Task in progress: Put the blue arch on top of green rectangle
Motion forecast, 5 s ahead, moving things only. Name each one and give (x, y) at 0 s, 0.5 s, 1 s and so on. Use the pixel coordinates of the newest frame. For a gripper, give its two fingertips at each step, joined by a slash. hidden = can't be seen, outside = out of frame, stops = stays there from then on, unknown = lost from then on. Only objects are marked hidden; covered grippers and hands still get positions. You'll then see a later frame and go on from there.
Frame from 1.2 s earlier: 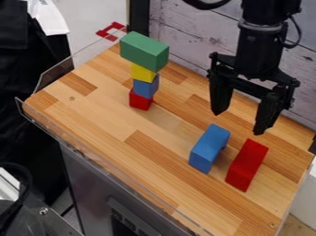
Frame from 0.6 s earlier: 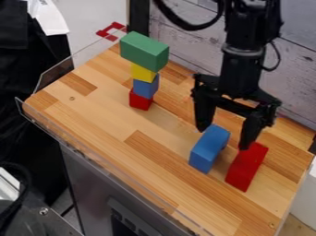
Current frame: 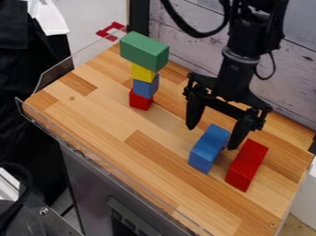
blue arch block: (209, 148) (209, 148) (210, 149) (211, 149) (214, 132) (239, 69) (246, 8) (204, 3) (163, 6) (150, 16) (144, 27)
black robot gripper: (190, 129)/(231, 149) (190, 138)/(231, 158) (188, 148)/(227, 166) (190, 153)/(223, 168) (195, 137)/(225, 151) (220, 78)/(253, 86) (228, 18)/(265, 18) (196, 12)/(229, 7) (167, 18)/(194, 9) (156, 29)/(180, 17) (152, 40)/(175, 27)

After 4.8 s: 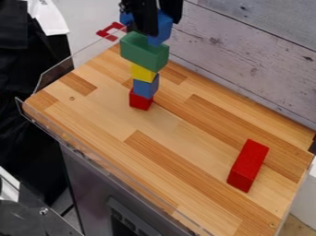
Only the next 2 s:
blue arch block: (146, 23) (142, 33) (142, 35) (140, 34) (139, 34)
black robot gripper: (154, 36)/(177, 23) (151, 45)/(172, 31) (154, 42)/(178, 30) (162, 27)/(194, 21) (171, 12)/(210, 12)

